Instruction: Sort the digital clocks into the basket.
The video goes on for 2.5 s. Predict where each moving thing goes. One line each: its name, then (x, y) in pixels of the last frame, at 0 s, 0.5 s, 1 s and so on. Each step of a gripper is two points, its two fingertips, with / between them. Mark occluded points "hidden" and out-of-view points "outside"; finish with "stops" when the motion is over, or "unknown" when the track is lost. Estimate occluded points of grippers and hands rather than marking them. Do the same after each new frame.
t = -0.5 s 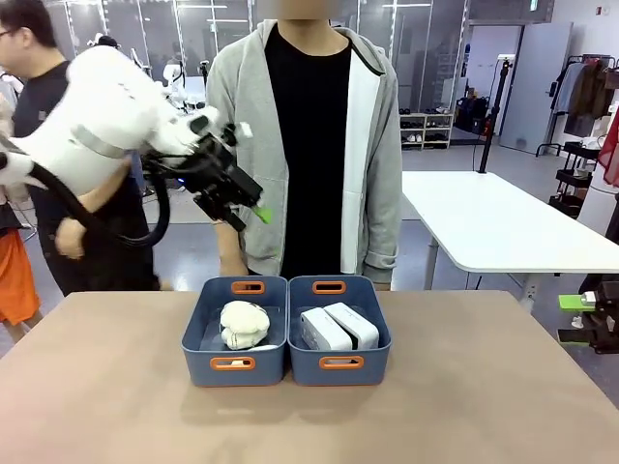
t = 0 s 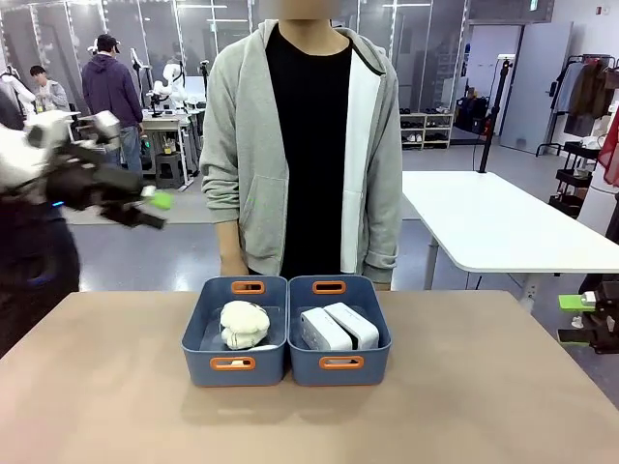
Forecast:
robot's left gripper: (165, 209)/(161, 226) (23, 235)/(28, 261) outside outside stops

